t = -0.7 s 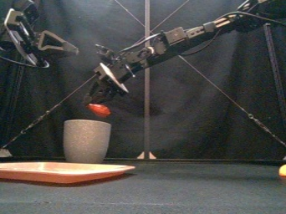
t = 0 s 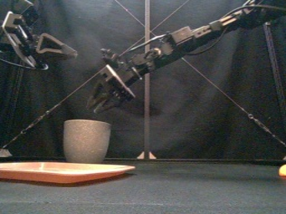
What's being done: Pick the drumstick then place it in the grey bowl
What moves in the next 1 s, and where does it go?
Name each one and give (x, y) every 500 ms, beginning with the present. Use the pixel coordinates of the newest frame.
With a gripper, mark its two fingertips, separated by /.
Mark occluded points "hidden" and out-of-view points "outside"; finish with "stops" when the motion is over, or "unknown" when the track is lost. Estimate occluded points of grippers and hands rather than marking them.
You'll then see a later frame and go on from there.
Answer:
right gripper: (87, 109)/(95, 112) (131, 85)/(135, 91) (159, 87)/(161, 93)

